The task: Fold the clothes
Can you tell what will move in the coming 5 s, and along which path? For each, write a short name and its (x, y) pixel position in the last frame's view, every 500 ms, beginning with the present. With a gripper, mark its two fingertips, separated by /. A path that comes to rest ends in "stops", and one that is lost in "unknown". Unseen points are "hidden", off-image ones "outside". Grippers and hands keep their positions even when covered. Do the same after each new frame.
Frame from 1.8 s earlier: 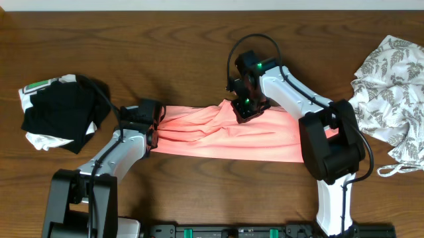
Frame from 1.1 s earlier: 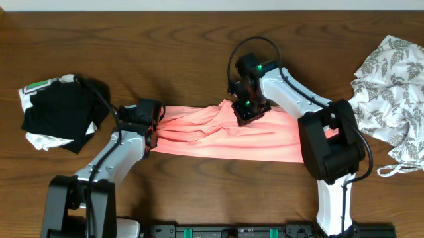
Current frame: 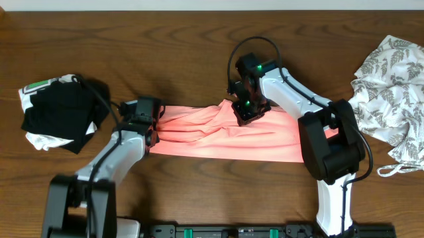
robot's left gripper: (136, 136)/(139, 135) (137, 136)/(139, 136) (127, 124)/(144, 119) (128, 138)/(143, 129) (126, 134)/(141, 124) (127, 130)/(140, 123) (138, 128)/(138, 128) (133, 129)/(134, 129) (124, 148)/(149, 132) (119, 151)/(134, 142) (129, 159)/(146, 154)

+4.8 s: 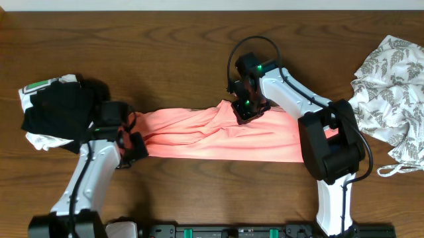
robot's left gripper: (128, 155)/(144, 149) (128, 160)/(142, 156) (133, 150)/(134, 150) (126, 138)/(137, 134) (142, 160)/(143, 159) (135, 158)/(142, 155) (135, 153)/(136, 153) (133, 132)/(133, 131) (131, 137)/(138, 134) (125, 130)/(138, 124) (123, 131)/(141, 122)

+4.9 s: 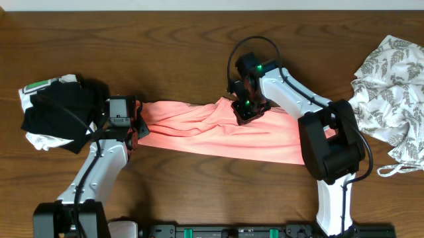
robot's left gripper: (123, 131)/(140, 123) (125, 134)/(142, 125) (126, 125)/(136, 120) (136, 123)/(136, 123) (135, 119)/(135, 119) (130, 128)/(144, 118) (126, 125)/(141, 116) (127, 120)/(140, 111) (136, 119)/(137, 118) (135, 116)/(135, 116) (132, 119)/(133, 118)

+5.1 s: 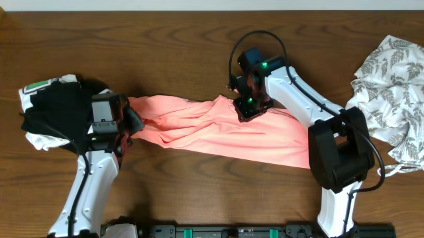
robot's left gripper: (129, 116)/(133, 114) (129, 122)/(138, 117) (106, 141)/(119, 131) (79, 165)/(91, 149) (85, 169)/(98, 152) stops
robot's right gripper: (240, 120)/(245, 118) (238, 124)/(243, 121) (198, 137)/(206, 124) (166, 127)/(174, 97) (159, 136)/(163, 107) (156, 134)/(158, 111) (157, 125)/(157, 123) (156, 114)/(156, 114) (170, 98)/(177, 87) (166, 104)/(175, 89) (172, 92)/(177, 87)

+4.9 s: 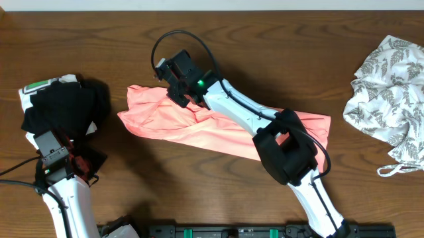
salmon pink shirt: (226, 126) (226, 126) (227, 134) (228, 139) (229, 143) (229, 143) (231, 143) (231, 142) (232, 141) (233, 140) (226, 140)
robot's left gripper: (87, 168)/(99, 152) (92, 165)/(104, 149) (93, 165)/(104, 149) (93, 165)/(105, 148) (101, 165)/(115, 145) (117, 159)/(129, 140) (133, 146)/(145, 129) (134, 140)/(144, 125) (139, 129)/(144, 121) (141, 126)/(141, 125) (129, 125)/(130, 125)
robot's right gripper: (173, 92)/(177, 86) (174, 103)/(181, 95) (178, 122)/(185, 114) (176, 139)/(182, 131) (194, 96)/(210, 82) (213, 85)/(230, 73) (213, 85)/(230, 73) (214, 87)/(230, 75) (215, 92)/(230, 82) (215, 91)/(230, 80) (235, 79)/(252, 70)

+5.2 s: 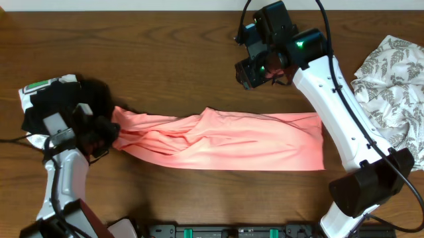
salmon pink shirt: (223, 140) (206, 140) (198, 140) (209, 140) (215, 141) (222, 141) (228, 141) (231, 141) (233, 141) (228, 142) (228, 142)
robot's left gripper: (117, 125)/(118, 124) (102, 125)/(102, 125) (96, 115)/(96, 115) (146, 109)/(147, 109) (179, 116)/(180, 116) (203, 126)/(204, 126) (219, 132)/(220, 132) (224, 137)/(226, 138) (229, 135)/(237, 139) (203, 121)/(209, 122) (206, 125)/(213, 126)
robot's right gripper: (238, 78)/(255, 70) (253, 73)/(272, 67) (270, 69)/(291, 66) (270, 70)/(292, 67) (269, 71)/(292, 68) stops

